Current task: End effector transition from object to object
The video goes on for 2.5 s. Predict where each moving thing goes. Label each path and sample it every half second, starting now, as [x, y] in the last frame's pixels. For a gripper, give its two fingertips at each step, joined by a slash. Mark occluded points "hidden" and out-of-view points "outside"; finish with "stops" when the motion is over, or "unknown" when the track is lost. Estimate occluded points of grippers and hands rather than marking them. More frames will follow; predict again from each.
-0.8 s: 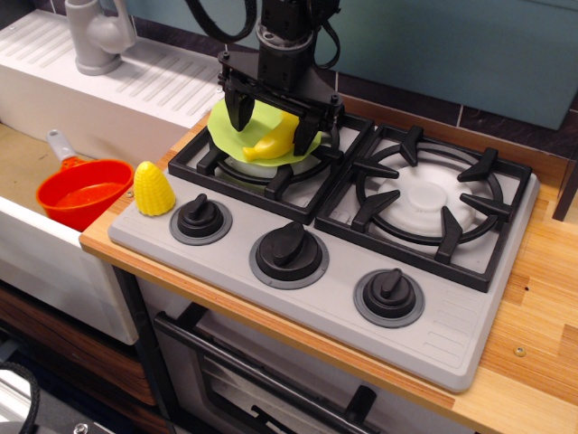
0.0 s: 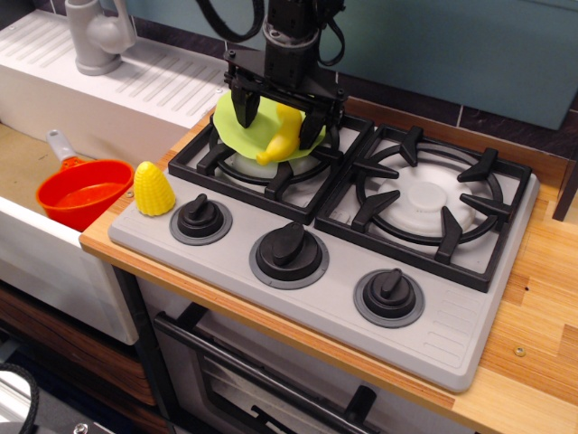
black robot gripper: [245, 127]/[305, 149] [245, 92]/[310, 118] [223, 84]/[292, 112] [167, 109]/[238, 138] [149, 122]/[213, 153] [140, 125]/[199, 157]

